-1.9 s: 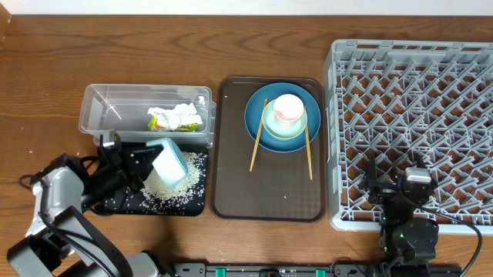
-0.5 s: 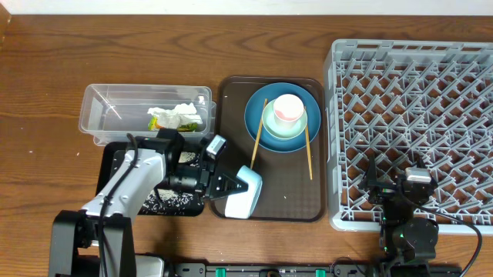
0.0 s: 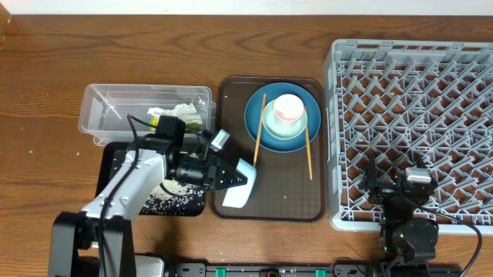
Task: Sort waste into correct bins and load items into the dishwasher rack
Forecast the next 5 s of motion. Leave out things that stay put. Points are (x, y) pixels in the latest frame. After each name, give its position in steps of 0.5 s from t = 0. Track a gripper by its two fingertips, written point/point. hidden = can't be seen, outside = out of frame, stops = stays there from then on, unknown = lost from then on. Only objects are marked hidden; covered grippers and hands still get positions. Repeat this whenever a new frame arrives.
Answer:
light blue bowl: (240, 184) (251, 186) (251, 190) stops
wooden chopstick: (260, 131) (264, 138) stops
left gripper: (247, 179)/(245, 183) (267, 183)/(261, 187) (268, 187)/(262, 189) (269, 190)/(263, 190) (250, 163)/(245, 177) (246, 153)/(243, 174) stops
right gripper: (371, 156)/(421, 156) (371, 156)/(421, 156) (371, 156)/(421, 156) (371, 156)/(421, 156) (375, 157)/(426, 157) (365, 157)/(413, 157) (366, 169)/(410, 165) (356, 161)/(383, 147) (342, 153)/(357, 135) (324, 150)/(340, 138) (306, 148)/(322, 141)

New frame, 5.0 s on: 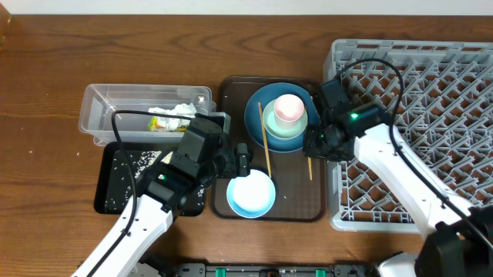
wooden chopstick: (308, 142) (308, 142) (308, 142) (308, 142) (308, 142) (309, 142) (311, 141) (313, 140) (326, 131) (344, 115) (352, 115)
right gripper: (306, 148)/(322, 141) (303, 148)/(319, 142) (300, 150)/(316, 144) (301, 151)/(316, 147) (301, 153)/(315, 150) (303, 154)/(316, 151) (307, 154)/(316, 152) (311, 154)/(317, 152) (322, 146)/(327, 145) (340, 134)/(344, 133) (347, 132)/(351, 132)

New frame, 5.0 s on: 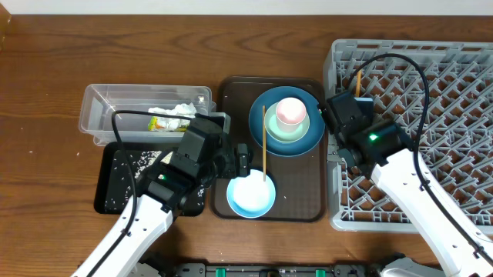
wooden chopstick: (352, 115) (350, 129) (348, 144) (347, 156) stops
left gripper: (246, 152)/(243, 173) (246, 151)/(243, 173) (245, 151)/(242, 173) (245, 151)/(242, 172) (243, 150)/(240, 172) (230, 158)/(226, 181) (224, 156)/(221, 178) stops
right gripper: (347, 132)/(351, 132) (339, 137)/(347, 135) (331, 142)/(343, 138) (316, 145)/(331, 139) (276, 142)/(287, 130) (264, 149)/(277, 141) (260, 155)/(273, 149) (256, 160)/(269, 156) (257, 161)/(268, 158) (257, 163)/(267, 160) (257, 163)/(265, 161)

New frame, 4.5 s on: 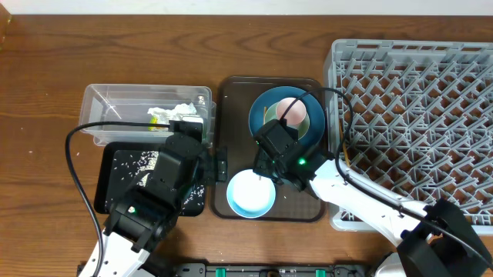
wooden chopstick: (263, 144) (262, 143) (261, 142) (257, 133) (277, 124) (302, 124) (321, 127) (339, 129) (351, 126) (348, 143) (346, 154)
right gripper: (257, 163)/(267, 160) (257, 163)/(265, 161) (257, 163)/(263, 161) (256, 158)/(261, 156) (279, 151)/(284, 150) (304, 151)/(309, 149) (321, 152)/(327, 151) (338, 152)/(343, 152) (349, 152)/(354, 152) (346, 153)/(358, 151) (340, 151)/(356, 148)

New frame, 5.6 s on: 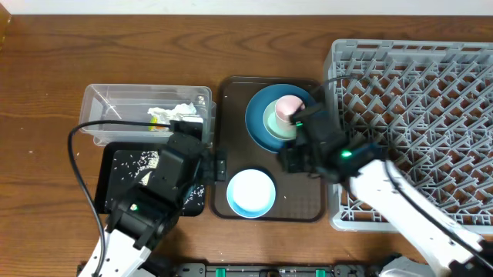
light blue bowl: (251, 193) (251, 193) (250, 190) (255, 186) (259, 183) stops
left gripper: (222, 155)/(220, 178) (210, 158)/(209, 180) stops
right gripper: (284, 165)/(296, 154) (233, 187)/(246, 178) (230, 198)/(241, 190) (239, 188)/(251, 181) (252, 180)/(264, 173) (275, 179)/(288, 171) (272, 180)/(284, 173) (262, 189)/(275, 182) (254, 196)/(268, 189) (251, 192)/(266, 185) (257, 190)/(271, 184)

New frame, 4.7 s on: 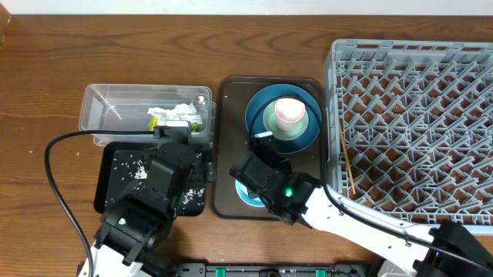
light blue bowl: (259, 183) (259, 183) (259, 183) (259, 183) (259, 183) (260, 183) (260, 182) (301, 122) (367, 24) (465, 29) (434, 51)
right gripper: (251, 189)/(266, 182) (260, 191)/(275, 186) (267, 192)/(282, 189) (269, 192)/(283, 189) (275, 191)/(284, 189) (276, 189)/(283, 189) (275, 188)/(282, 187) (309, 128)/(316, 128) (367, 29)/(373, 32) (467, 28)/(472, 32) (437, 37)/(439, 42)

